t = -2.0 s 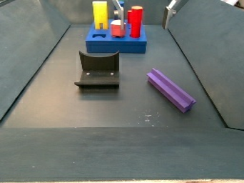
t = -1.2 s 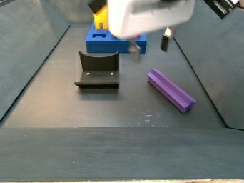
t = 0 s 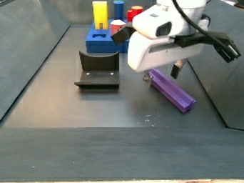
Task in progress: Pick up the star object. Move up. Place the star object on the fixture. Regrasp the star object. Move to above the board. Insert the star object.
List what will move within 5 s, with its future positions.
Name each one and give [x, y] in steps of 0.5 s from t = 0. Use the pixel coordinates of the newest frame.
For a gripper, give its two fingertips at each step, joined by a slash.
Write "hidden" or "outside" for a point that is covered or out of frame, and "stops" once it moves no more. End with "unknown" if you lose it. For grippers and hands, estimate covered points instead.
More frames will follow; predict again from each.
purple star-shaped peg: [171, 90] [171, 90] [171, 90] [174, 91] [175, 89] [178, 83] [180, 76] [182, 68] [186, 58] [188, 46] [187, 29]
gripper: [149, 86]/[172, 78] [147, 89]/[169, 81] [146, 90]/[167, 81] [156, 87]/[165, 83] [156, 85]/[166, 81] [157, 81]/[167, 77] [159, 73]/[170, 69] [160, 64]/[171, 61] [162, 56]/[173, 52] [165, 44]/[177, 41] [165, 29]/[177, 26]

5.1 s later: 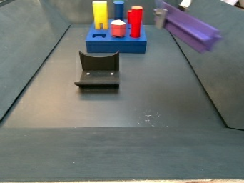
purple star-shaped peg: [187, 26] [157, 18] [138, 16] [127, 16] [119, 19] [113, 21] [108, 22] [104, 27] [101, 41] [100, 54] [100, 57]
gripper: [160, 26]/[173, 25] [142, 19]/[156, 20] [127, 16]/[142, 18] [117, 15]/[131, 16] [111, 14]/[125, 15] [104, 12]/[118, 13] [100, 11]/[114, 10] [95, 10]/[109, 10] [95, 29]/[107, 29] [95, 44]/[107, 44] [86, 36]/[113, 37]

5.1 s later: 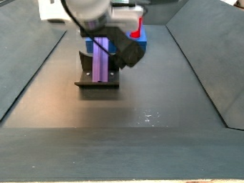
gripper: [85, 33]/[113, 33] [82, 13]/[112, 14] outside outside outside outside outside outside outside [83, 18]/[113, 15] [85, 37]/[113, 35]

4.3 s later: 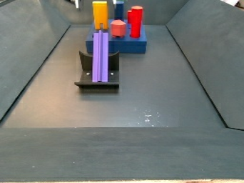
purple star-shaped peg: [100, 57] [100, 57] [100, 57] [101, 49] [103, 26] [109, 8] [120, 2] hidden hidden [134, 1] [134, 3]
gripper: [81, 8]/[113, 4] [84, 30]/[113, 27] [86, 45]/[113, 43] [94, 39]/[107, 38] [97, 13]/[112, 14] outside outside outside outside outside outside

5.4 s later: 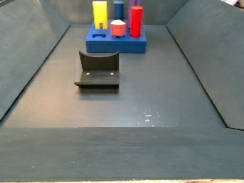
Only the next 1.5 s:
purple star-shaped peg: [135, 8] [136, 9] [136, 13] [135, 18]
gripper: outside outside [135, 3]/[143, 5] [132, 11]/[139, 13]

